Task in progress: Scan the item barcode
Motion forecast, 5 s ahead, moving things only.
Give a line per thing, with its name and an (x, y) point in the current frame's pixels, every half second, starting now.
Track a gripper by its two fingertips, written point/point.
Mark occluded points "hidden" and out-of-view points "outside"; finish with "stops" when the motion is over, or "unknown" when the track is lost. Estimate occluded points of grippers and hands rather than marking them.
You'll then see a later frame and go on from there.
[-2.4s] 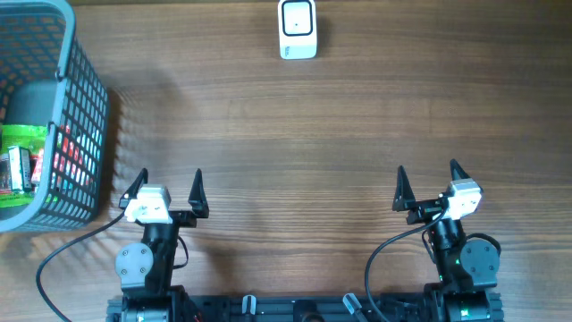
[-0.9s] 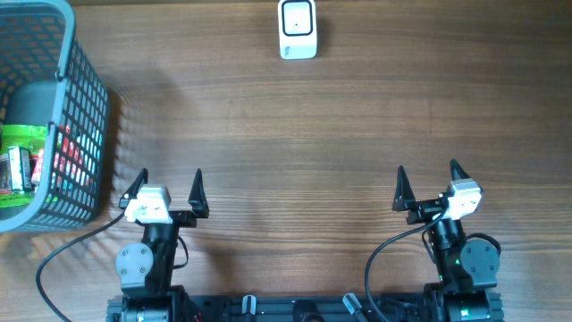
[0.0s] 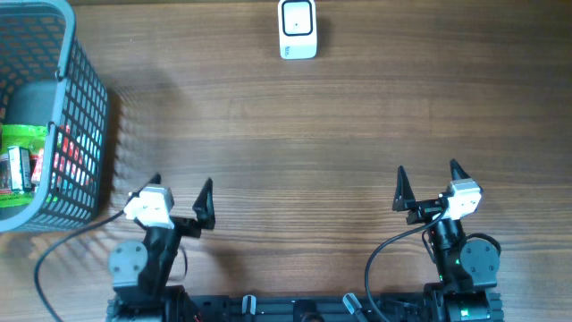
robot's left gripper: (161, 175)/(207, 180) (127, 137)/(182, 134) (70, 72)/(103, 50) outside (30, 159)/(55, 126) (59, 164)/(71, 147) (72, 173)/(84, 157) (72, 163)/(75, 159) (4, 131)/(20, 105) (60, 160)/(69, 147) (76, 165)/(79, 160)

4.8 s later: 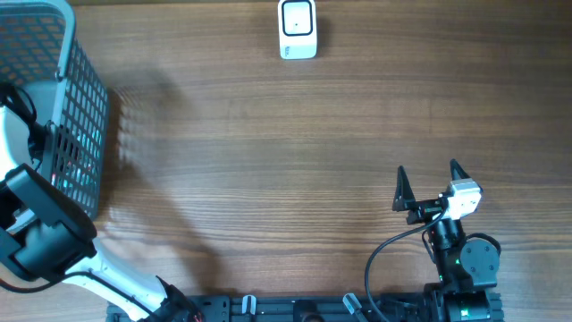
red stick sachet: hidden hidden hidden (69, 79) (252, 104) (342, 151) (353, 156) stops
robot's left gripper: (73, 167)/(80, 156) (78, 162)/(78, 161) (4, 109)/(4, 109) (89, 79)/(89, 79) (268, 125)/(268, 125) (348, 172)/(348, 172) (347, 167)/(355, 169) (299, 124)/(329, 125) (25, 97)/(62, 54) (23, 178)/(52, 137) (35, 180)/(66, 145)

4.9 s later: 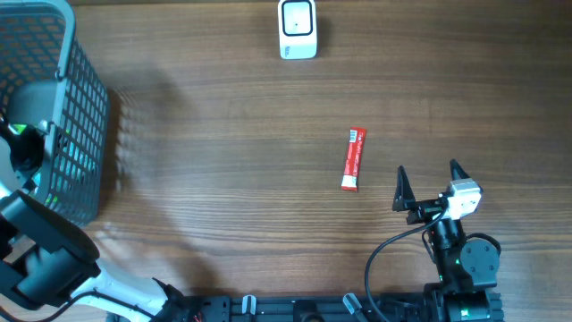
teal packet: (45, 171) hidden hidden hidden (5, 98) (115, 123) (226, 148) (314, 168) stops
robot's left gripper: (37, 181)/(67, 146) (42, 184)/(73, 150) (55, 175)/(67, 162) (49, 167)/(58, 157) outside (121, 101)/(132, 93) (260, 141)/(272, 139) (285, 152)/(320, 152) (170, 65)/(219, 52) outside outside/(35, 149)

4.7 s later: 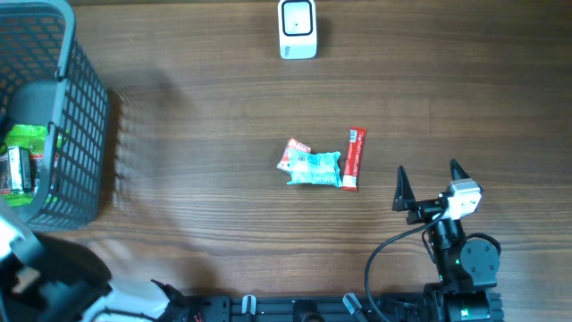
green snack bag: (25, 165) (25, 165) (25, 165) (26, 164) (27, 162) (27, 162) (27, 162) (26, 161) (21, 140) (25, 80) (104, 70)
robot's left gripper: outside outside/(41, 153) (10, 181)/(54, 160) (14, 181)/(56, 161) (16, 177)/(60, 160) (18, 175)/(61, 160) (20, 178)/(63, 163) (31, 172)/(46, 167) (37, 158)/(41, 157) outside (133, 86)/(139, 84)

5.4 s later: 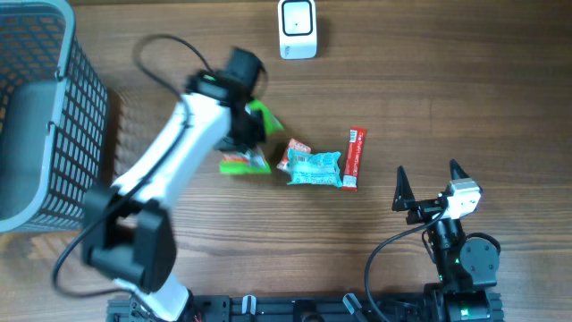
green snack bag: (250, 139) (259, 151) stops
robot's left gripper: (246, 145)/(251, 144) (227, 133)/(269, 122) (210, 138)/(255, 129) (178, 129)/(217, 109) (142, 130)/(177, 102) stops
robot's right gripper: (401, 168)/(449, 161) (401, 168)/(449, 161) (401, 168)/(449, 161) (401, 168)/(449, 161) (401, 168)/(449, 161) (409, 166)/(455, 162) (396, 132)/(429, 134) (330, 164)/(353, 159) (324, 153)/(342, 148) (338, 163)/(338, 163) (368, 145)/(377, 142)

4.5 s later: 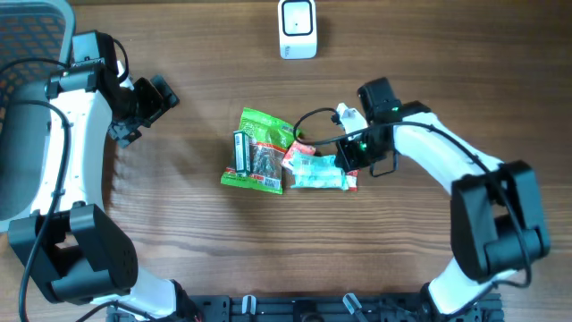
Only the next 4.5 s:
teal packet: (319, 172) (325, 171) (330, 169) (333, 169) (333, 169) (324, 170) (316, 168) (331, 137) (354, 94) hidden
robot's right gripper: (338, 163)/(338, 163) (368, 145)/(377, 142) (338, 163)/(357, 152) (334, 173)/(359, 156) (343, 167)/(351, 161) (341, 159)/(344, 157) (327, 166)/(329, 163) (343, 150)/(346, 149) (356, 47)/(361, 45) outside

